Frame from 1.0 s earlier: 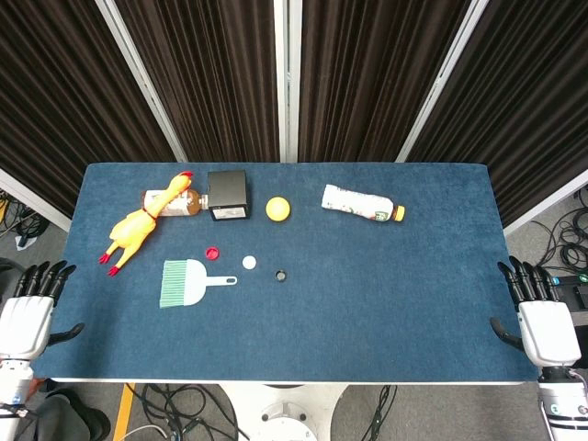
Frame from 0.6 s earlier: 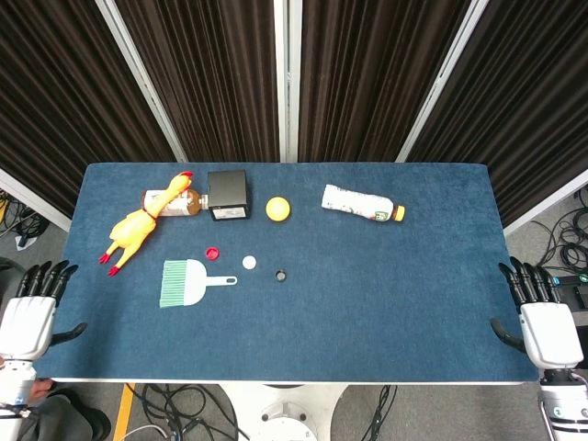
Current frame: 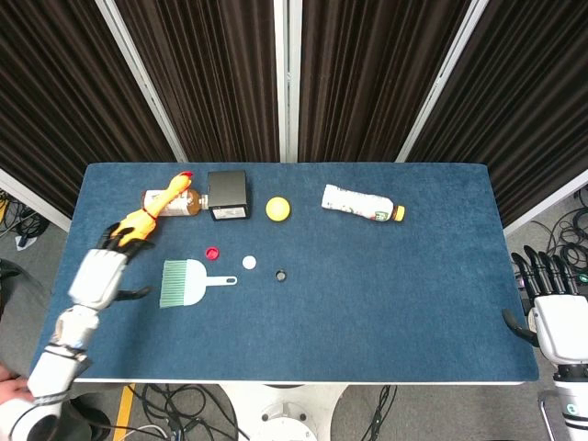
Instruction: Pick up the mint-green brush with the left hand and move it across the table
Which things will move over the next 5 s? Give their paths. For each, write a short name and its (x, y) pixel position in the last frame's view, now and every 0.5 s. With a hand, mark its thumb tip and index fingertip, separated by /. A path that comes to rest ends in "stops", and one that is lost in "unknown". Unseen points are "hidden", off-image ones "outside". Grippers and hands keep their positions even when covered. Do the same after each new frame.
mint-green brush: (191, 282) (191, 282) (191, 282) (191, 282) (191, 284) (190, 291) (188, 276) (193, 252) (222, 258) (262, 265) (286, 277)
left robot hand: (150, 289)/(153, 244) (207, 296)/(218, 265) (222, 283)/(230, 268) (219, 281)/(226, 266) (218, 284)/(227, 269) (216, 288)/(225, 270) (210, 275)/(219, 250) (210, 251)/(218, 228) (239, 254)/(246, 232) (280, 263)/(287, 242) (306, 275)/(313, 255)
right robot hand: (503, 311)/(513, 254) (511, 313)/(522, 256) (513, 315)/(526, 258) (516, 316)/(530, 259) (518, 317)/(532, 260) (520, 318)/(535, 260) (520, 318)/(535, 262) (522, 321)/(538, 266) (520, 323)/(537, 266) (524, 324)/(539, 266) (528, 326)/(548, 269)
human hand: (27, 380)/(34, 398) (30, 382)/(26, 395) (21, 379)/(18, 390) (18, 374)/(15, 386) (16, 372)/(13, 385) (17, 370)/(14, 383) (20, 370)/(16, 385) (18, 370)/(15, 388) (25, 377)/(16, 400) stops

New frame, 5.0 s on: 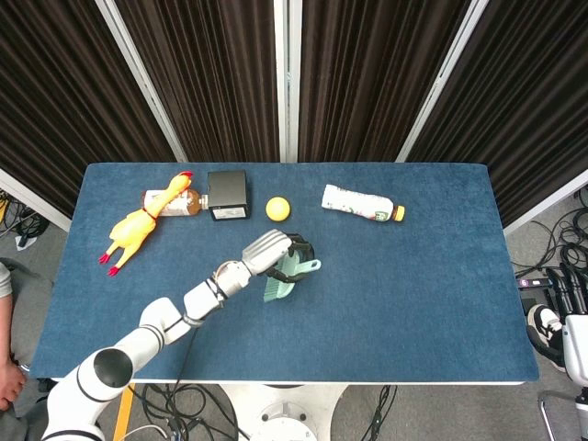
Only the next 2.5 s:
mint-green brush: (286, 277) (269, 263) (296, 279) (264, 261) (222, 276) (215, 280)
red bottle cap: hidden (283, 265) hidden (295, 268) stops
white bottle cap: hidden (277, 277) hidden (290, 282) stops
black bottle cap: hidden (289, 278) hidden (302, 279) stops
left robot hand: (306, 275)/(313, 255) (288, 259)/(296, 239) (317, 278)/(326, 259) (282, 263)/(293, 240) (242, 276)/(252, 254) (209, 275)/(213, 232)
right robot hand: (528, 326)/(548, 269) (526, 323)/(544, 266) (529, 326)/(548, 269) (525, 321)/(541, 265) (519, 320)/(536, 264) (518, 318)/(535, 261)
human hand: (25, 377)/(16, 400) (25, 377)/(16, 400) (25, 377)/(16, 400) (25, 377)/(16, 400) outside (21, 371)/(17, 387)

